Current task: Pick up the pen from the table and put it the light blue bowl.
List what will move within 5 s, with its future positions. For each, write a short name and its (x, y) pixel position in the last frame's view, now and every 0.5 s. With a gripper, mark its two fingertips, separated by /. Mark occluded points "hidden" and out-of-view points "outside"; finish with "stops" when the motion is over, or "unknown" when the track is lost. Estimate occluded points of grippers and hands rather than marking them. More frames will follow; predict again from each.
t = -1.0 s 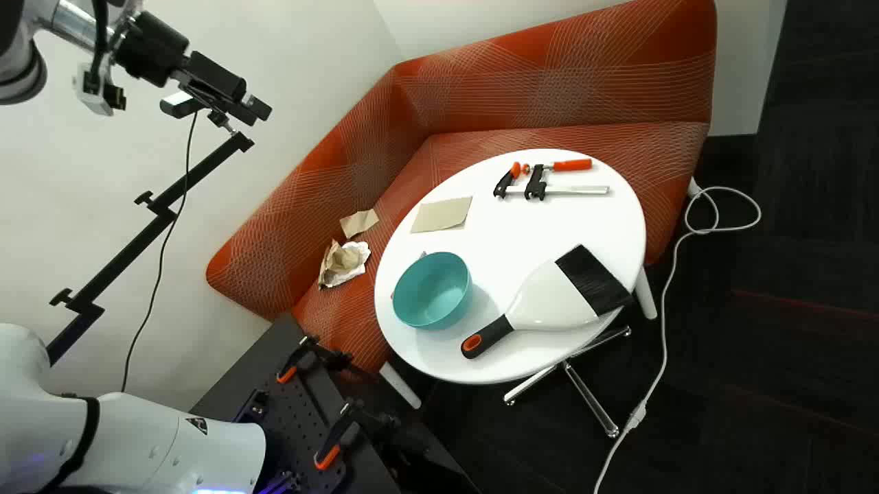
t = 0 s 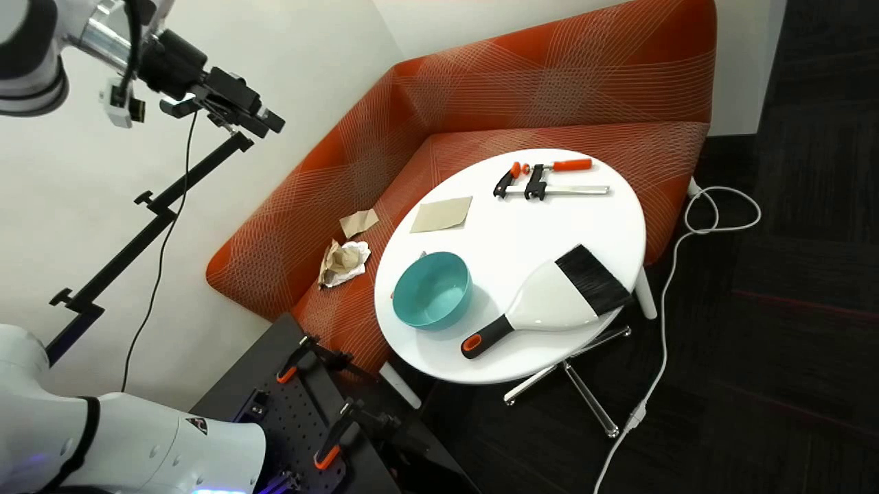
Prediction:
gripper: (283, 127)/(267, 133) (333, 169)/(312, 173) (367, 199)/(342, 202) (377, 210)/(352, 211) (385, 229)/(360, 229) (397, 245)/(369, 245) (404, 251)/(376, 251) (419, 257)/(392, 256) (427, 262)/(399, 262) (425, 261)/(410, 261) (419, 256)/(416, 256)

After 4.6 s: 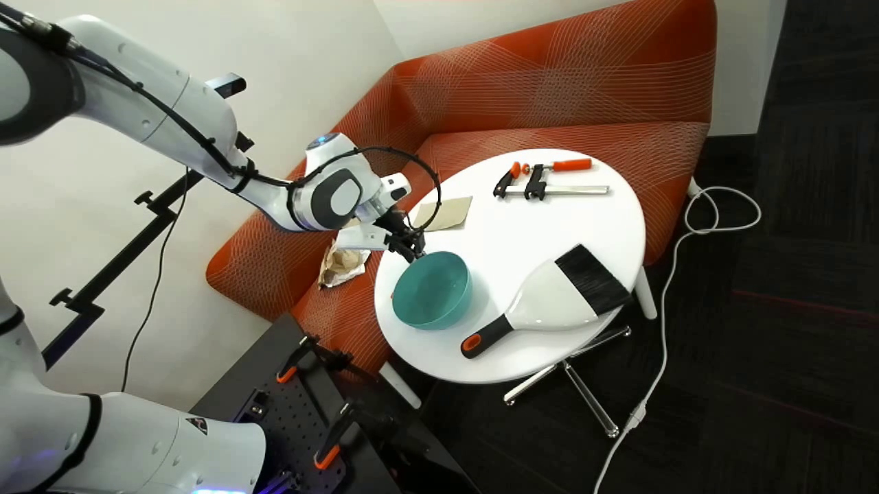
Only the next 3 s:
pen with orange cap: (408, 274) (397, 256) (386, 237) (394, 223) (418, 231) (424, 260) (428, 277)
gripper: (424, 260)/(412, 260) (418, 251)/(414, 251) (396, 219)/(392, 219) (406, 201)/(403, 201) (430, 209)/(428, 209) (439, 238)/(436, 237) (443, 258)/(441, 256)

